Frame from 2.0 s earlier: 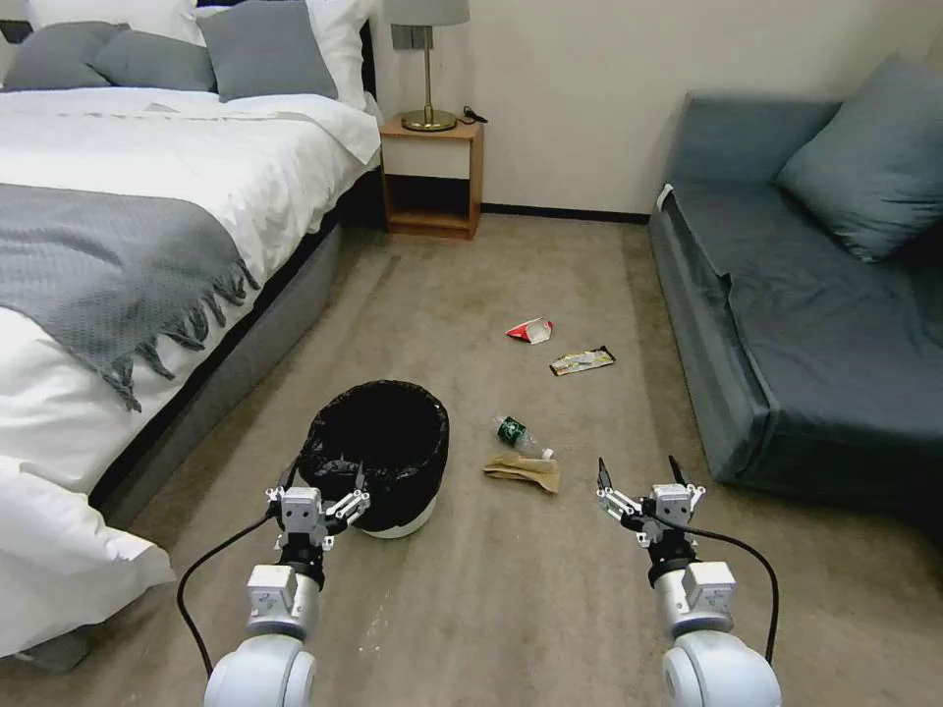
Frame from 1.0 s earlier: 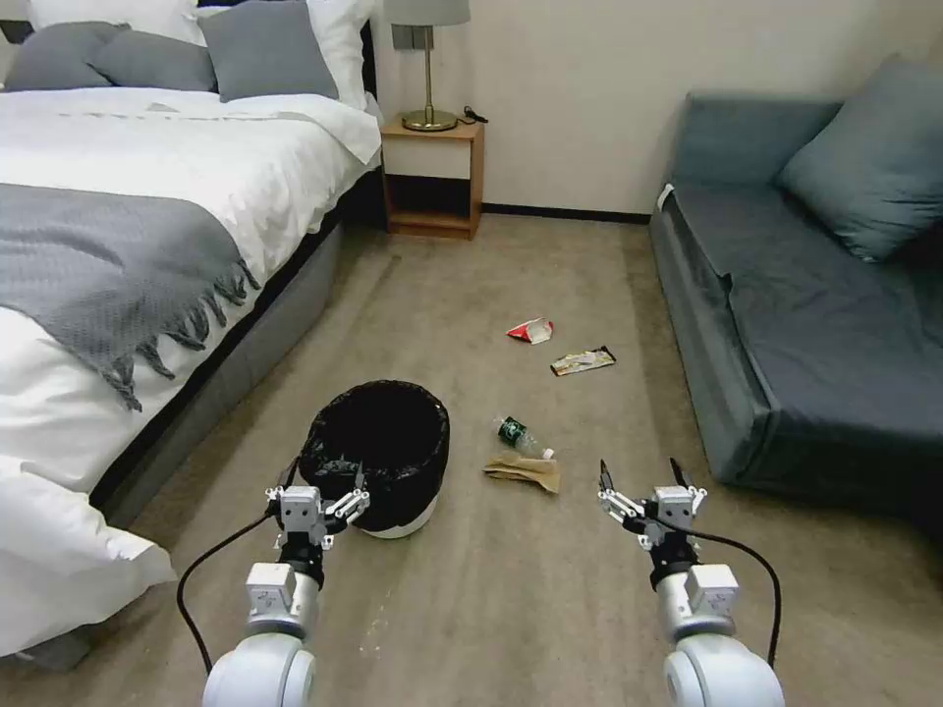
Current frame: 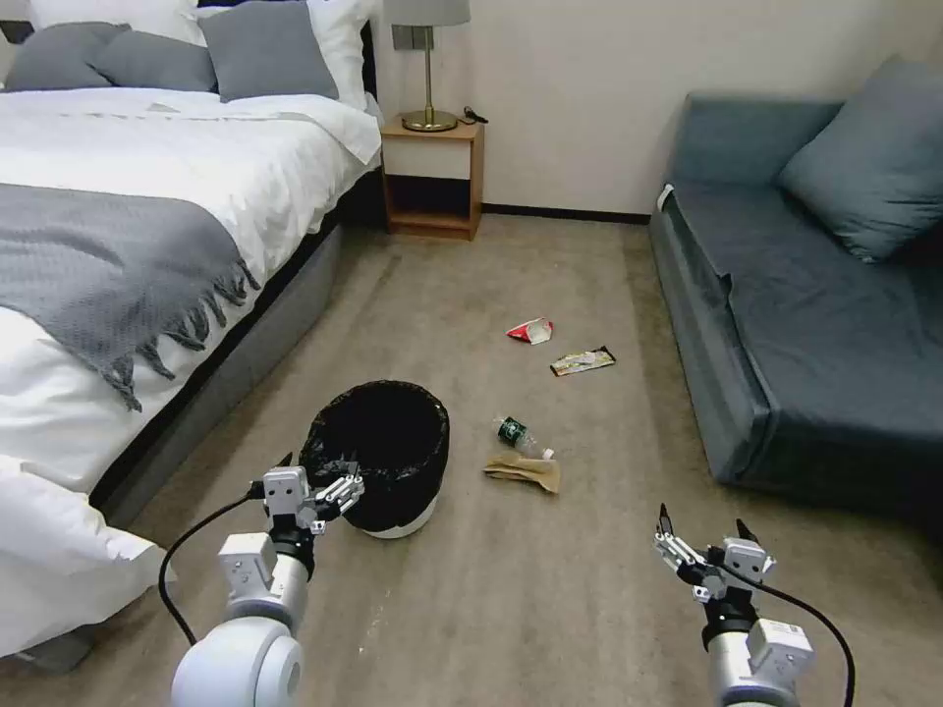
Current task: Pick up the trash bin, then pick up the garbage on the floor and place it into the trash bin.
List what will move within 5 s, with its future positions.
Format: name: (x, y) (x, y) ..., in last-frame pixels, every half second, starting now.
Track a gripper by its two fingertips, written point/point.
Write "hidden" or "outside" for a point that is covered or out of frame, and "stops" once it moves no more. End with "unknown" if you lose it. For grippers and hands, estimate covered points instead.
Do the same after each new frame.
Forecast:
trash bin with black liner: (374, 458) (372, 454) (369, 450) (366, 446) (363, 442) (361, 438) (358, 434) (355, 430) (352, 427) (333, 427) (343, 470)
robot's left gripper: (286, 463)/(354, 458) (258, 449)/(327, 443) (241, 384)/(306, 381) (272, 392)/(326, 385) (309, 410)/(359, 405) (305, 428)/(354, 423) (317, 435)/(339, 431) (322, 435)/(326, 434) (320, 421)/(324, 420) (270, 388)/(275, 388) (277, 431)/(282, 431)
robot's right gripper: (739, 529)/(664, 513) (755, 530)/(679, 513) (771, 529)/(693, 510) (789, 539)/(708, 518) (796, 544)/(715, 522) (793, 543)/(713, 522) (809, 545)/(727, 521) (798, 542)/(717, 520) (787, 544)/(708, 522) (756, 543)/(683, 521) (751, 545)/(680, 522)

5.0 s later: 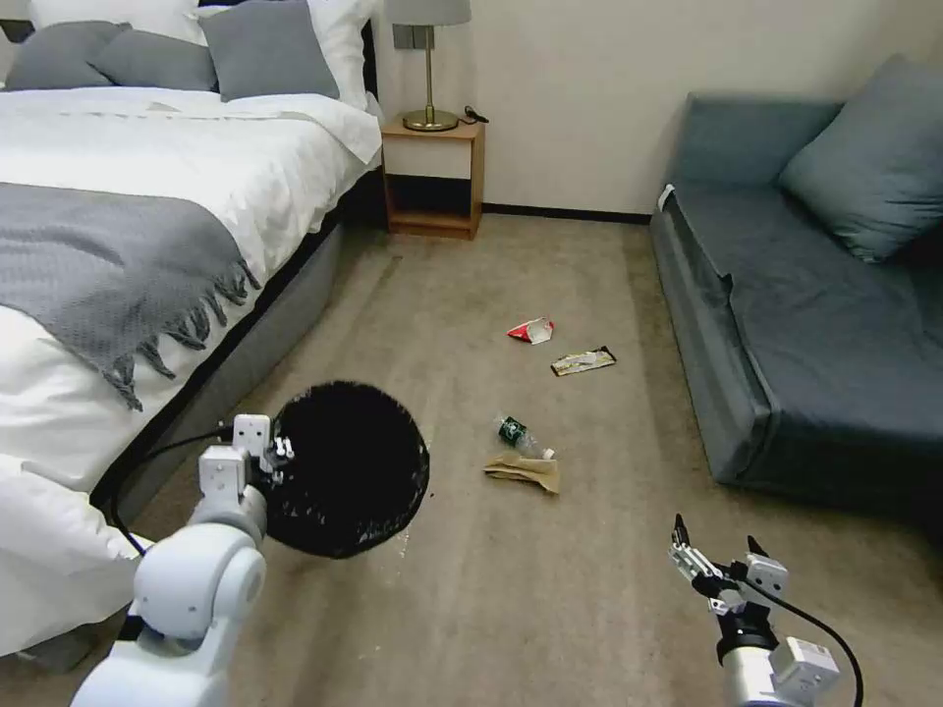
trash bin with black liner: (343, 470) (351, 486) (349, 484) (350, 483) (353, 483) stops
brown paper bag: (525, 471) (525, 471) (525, 471) (526, 478) (528, 493) (529, 510) (531, 529) (534, 557) (536, 588) (541, 626) (542, 629)
plastic bottle with green label: (522, 437) (522, 437) (522, 437) (522, 444) (524, 456) (525, 469) (527, 485) (530, 510) (532, 538) (535, 570) (536, 573)
robot's left gripper: (277, 431)/(282, 431) (286, 445)/(290, 445) (285, 441)/(290, 441) (291, 440)/(295, 440) stops
robot's right gripper: (751, 545)/(680, 522) (758, 549)/(686, 526) (758, 546)/(686, 524) (763, 548)/(689, 525) (763, 552)/(690, 529) (760, 555)/(688, 532) (753, 556)/(682, 533) (758, 561)/(686, 539) (752, 562)/(681, 541) (740, 559)/(671, 540) (723, 550)/(655, 539)

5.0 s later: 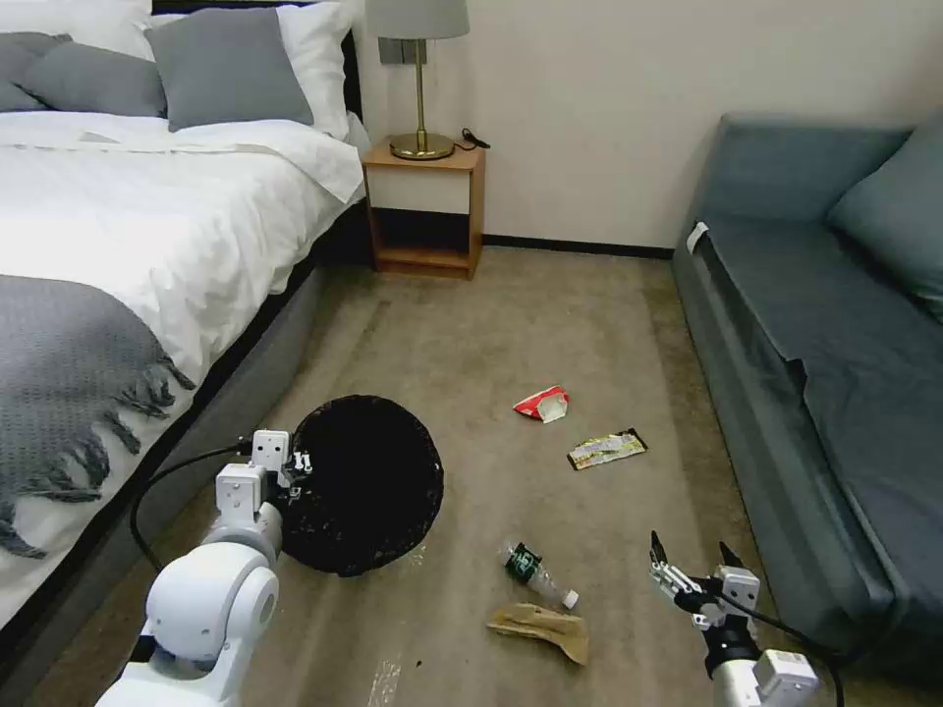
trash bin with black liner: (358, 485) (365, 488) (373, 492) (378, 485) (382, 489) (381, 490) (378, 490) (376, 494) (369, 497) (364, 498) (347, 495)
brown paper bag: (542, 629) (542, 629) (542, 629) (542, 629) (542, 629) (542, 631) (541, 633) (542, 633) (542, 634) (541, 629) (537, 567)
robot's left gripper: (296, 441)/(301, 442) (299, 444)/(304, 444) (316, 441)/(321, 442) (320, 431)/(325, 432) (323, 438)/(328, 439) (318, 437)/(322, 438) (319, 438)/(324, 439) (311, 443)/(316, 444) (304, 445)/(309, 445) (303, 446)/(309, 447) (286, 443)/(292, 444)
robot's right gripper: (723, 550)/(655, 539) (704, 529)/(642, 539) (639, 540)/(596, 581) (570, 587)/(538, 639) (559, 614)/(529, 663) (555, 619)/(526, 665) (556, 624)/(541, 648) (556, 641)/(556, 641) (554, 636)/(554, 636) (552, 631)/(552, 632) (550, 572)/(550, 572)

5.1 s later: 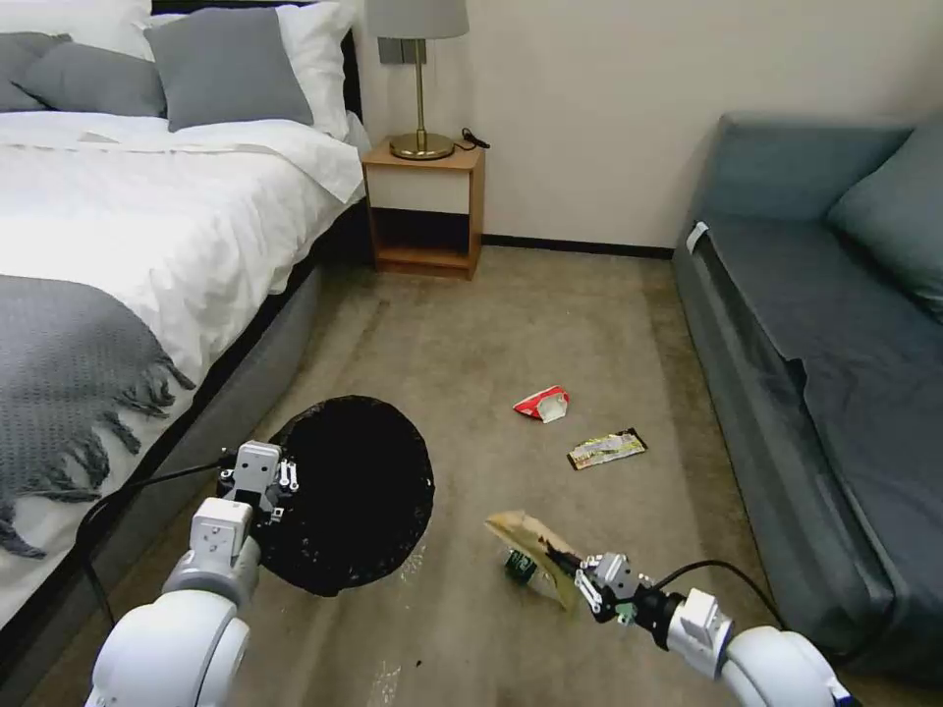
trash bin with black liner: (343, 495) (358, 498) (391, 495) (409, 493) (404, 493) (396, 493) (384, 485) (364, 486) (314, 486) (293, 485) (301, 488)
brown paper bag: (536, 552) (528, 485) (460, 459) (440, 466) (407, 505) (392, 505) (380, 495) (358, 498) (306, 502) (289, 502) (296, 505)
robot's left gripper: (283, 442)/(288, 443) (300, 444)/(305, 445) (339, 442)/(344, 443) (351, 437)/(356, 438) (346, 436)/(351, 437) (339, 437)/(344, 438) (326, 429)/(331, 430) (309, 432)/(314, 433) (265, 436)/(269, 437) (239, 437)/(244, 438) (247, 438)/(252, 439)
robot's right gripper: (553, 559)/(553, 559) (548, 495)/(548, 496) (483, 464)/(483, 464) (469, 457)/(467, 459) (478, 453)/(453, 482) (490, 450)/(450, 498) (507, 454)/(470, 502) (548, 472)/(514, 514) (531, 509)/(502, 553) (543, 526)/(515, 566) (547, 544)/(521, 584)

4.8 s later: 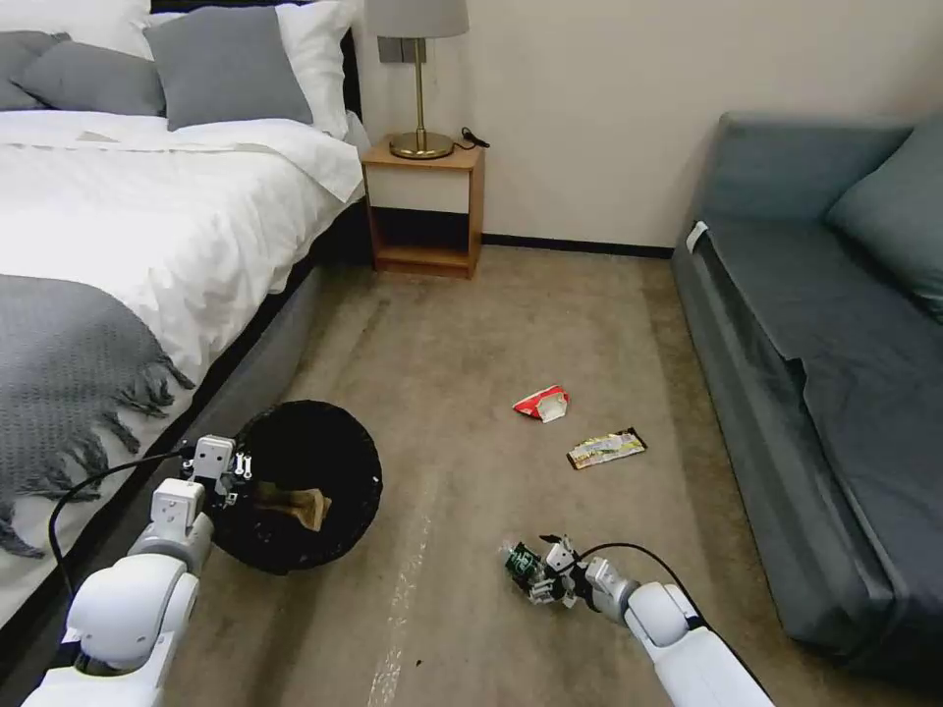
trash bin with black liner: (295, 488) (309, 488) (318, 482) (324, 479) (333, 477) (342, 477) stops
brown paper bag: (290, 505) (305, 504) (315, 498) (320, 495) (330, 492) (336, 493) stops
plastic bottle with green label: (536, 573) (538, 569) (542, 560) (538, 490) (476, 448) (387, 432) (365, 452) (350, 466) (327, 508) stops
robot's left gripper: (241, 439)/(246, 440) (257, 438)/(261, 439) (265, 432)/(270, 433) (271, 430)/(275, 431) (280, 429)/(285, 430) (291, 429)/(296, 430) stops
robot's right gripper: (544, 539)/(517, 580) (546, 550)/(527, 580) (541, 555)/(534, 566) (536, 490)/(528, 498) (496, 455)/(487, 464) (397, 433)/(387, 442) (368, 456)/(357, 465) (372, 450)/(338, 479) (392, 446)/(349, 485) (447, 408)/(402, 436) (538, 414)/(494, 427)

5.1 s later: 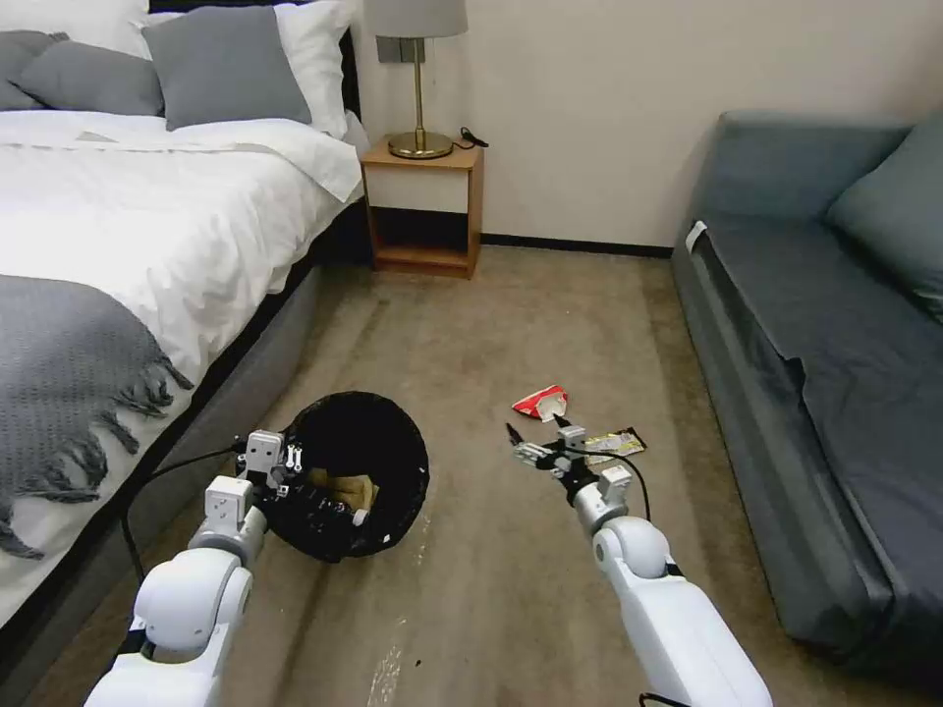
trash bin with black liner: (343, 476) (342, 479) (344, 482) (346, 485) (348, 488) (348, 489) (349, 491) (351, 493) (352, 493) (352, 492) (358, 485)
robot's left gripper: (293, 430)/(298, 431) (293, 434)/(297, 435) (295, 436)/(299, 437) (296, 439)/(300, 440) (298, 441)/(303, 442) (299, 442)/(303, 443) (301, 445)/(305, 446) (303, 446)/(307, 447) (303, 447)/(307, 448) (304, 446)/(308, 447) (310, 438)/(314, 439)
robot's right gripper: (551, 417)/(506, 427) (602, 437)/(557, 437) (623, 439)/(579, 436) (640, 440)/(596, 434) (642, 442)/(598, 436) (641, 442)/(597, 436) (638, 444)/(595, 438) (638, 445)/(594, 440) (638, 446)/(594, 441) (641, 445)/(596, 440) (642, 435)/(597, 432)

